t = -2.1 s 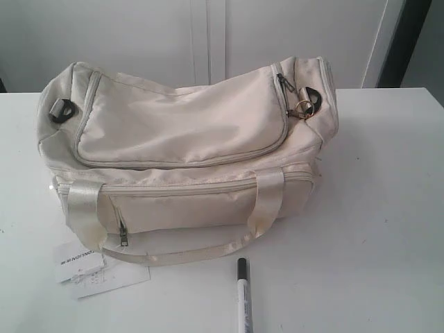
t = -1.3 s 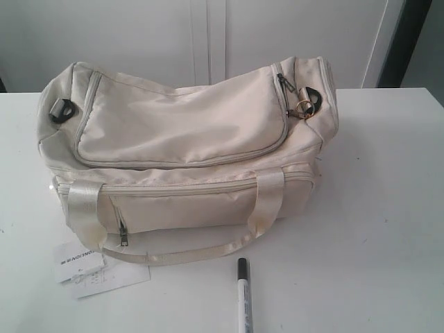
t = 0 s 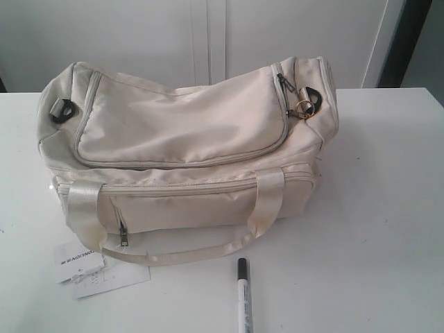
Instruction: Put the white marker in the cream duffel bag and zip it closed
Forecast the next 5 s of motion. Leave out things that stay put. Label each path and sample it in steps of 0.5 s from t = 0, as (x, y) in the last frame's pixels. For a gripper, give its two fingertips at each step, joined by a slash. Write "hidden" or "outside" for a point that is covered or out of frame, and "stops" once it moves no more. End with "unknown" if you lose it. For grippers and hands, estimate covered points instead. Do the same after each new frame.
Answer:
left gripper: outside outside outside outside outside outside outside outside (30, 167)/(32, 155) (77, 224)/(84, 211) (94, 188)/(99, 176)
right gripper: outside (351, 22)/(373, 42) (332, 34)/(354, 55) (313, 46)/(334, 68) (293, 58)/(314, 82) stops

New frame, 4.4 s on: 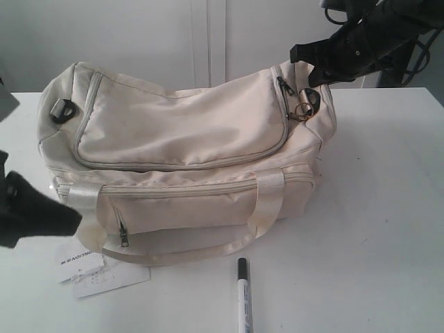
left gripper: (74, 231)/(80, 218) (90, 195)/(96, 183) (107, 160)/(111, 148) (158, 131)/(163, 119) (219, 118)/(224, 107) (268, 114)/(272, 103) (298, 126)/(306, 114) (310, 128)/(318, 116) (322, 130)/(329, 119) (321, 148)/(329, 137) (313, 151)/(321, 142)

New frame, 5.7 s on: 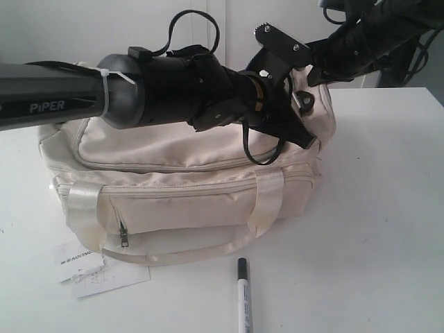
left gripper: (307, 147)/(314, 139) (321, 149)/(329, 139) (322, 153)/(331, 143) (324, 164)/(333, 154) (320, 164)/(330, 154) (313, 169)/(324, 159) (309, 171)/(320, 162) (309, 169)/(320, 160) (309, 168)/(321, 159) stops
right gripper: (291, 55)/(309, 81) (291, 55)/(309, 81) (291, 55)/(309, 81) (291, 56)/(309, 82) (290, 57)/(309, 83) (289, 58)/(307, 85) (288, 59)/(307, 86) (281, 58)/(303, 87) (271, 58)/(296, 89) (262, 57)/(291, 91) (263, 60)/(290, 93)

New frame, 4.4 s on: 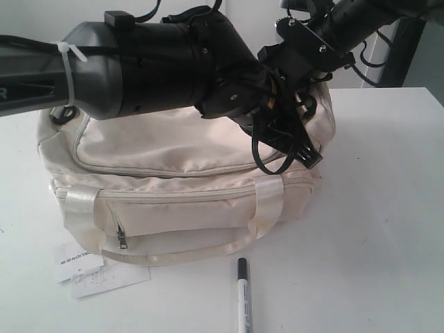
left gripper: (310, 167)/(321, 158) (310, 167)/(321, 157) (310, 166)/(320, 156) (307, 170)/(318, 159) (300, 176)/(311, 165) (293, 178)/(305, 167) (284, 177)/(296, 166) (273, 185)/(286, 174) (264, 192)/(278, 182) stops
right gripper: (262, 57)/(291, 90) (263, 60)/(290, 92) (263, 63)/(289, 95) (264, 64)/(289, 96) (264, 64)/(289, 96) (264, 64)/(289, 96) (264, 64)/(289, 96) (264, 64)/(289, 96) (264, 64)/(289, 95) (270, 55)/(296, 89) (274, 51)/(302, 90)

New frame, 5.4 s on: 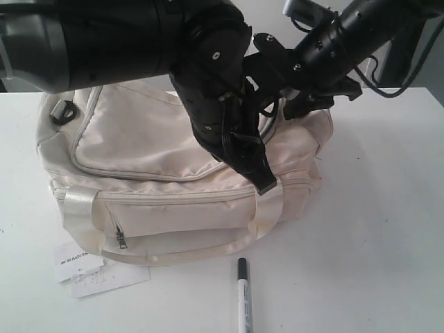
left gripper: (262, 194)/(275, 184) (263, 193)/(276, 183) (256, 197)/(270, 187) (246, 199)/(261, 190) (237, 197)/(251, 188) (224, 201)/(239, 192) (212, 200)/(228, 192) (201, 197)/(218, 189) (191, 193)/(208, 187) (185, 192)/(202, 186) (176, 188)/(194, 182)
right gripper: (267, 87)/(287, 116) (258, 94)/(279, 124) (254, 93)/(277, 125) (252, 93)/(276, 126) (251, 93)/(275, 126) (250, 93)/(274, 126) stops

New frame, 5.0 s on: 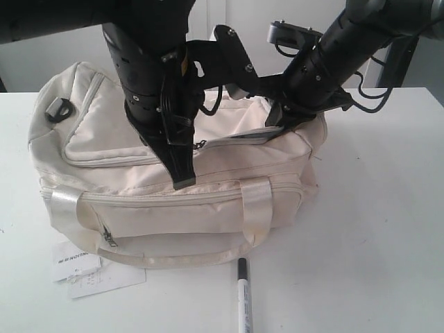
left gripper: (177, 188)/(194, 182) (170, 184)/(187, 178) (156, 188)/(173, 182) (142, 182)/(159, 175) (117, 179)/(134, 172) (108, 172)/(126, 164) (93, 155)/(110, 146) (66, 158)/(82, 148) (59, 165)/(73, 155) (63, 170)/(78, 160) (68, 167)/(83, 155)
right gripper: (248, 92)/(274, 128) (248, 92)/(275, 128) (248, 92)/(275, 128) (247, 92)/(275, 128) (245, 92)/(272, 128) (244, 90)/(271, 127) (244, 91)/(272, 126) (247, 93)/(275, 127) (255, 81)/(274, 115) (247, 52)/(246, 89) (202, 100)/(198, 130)

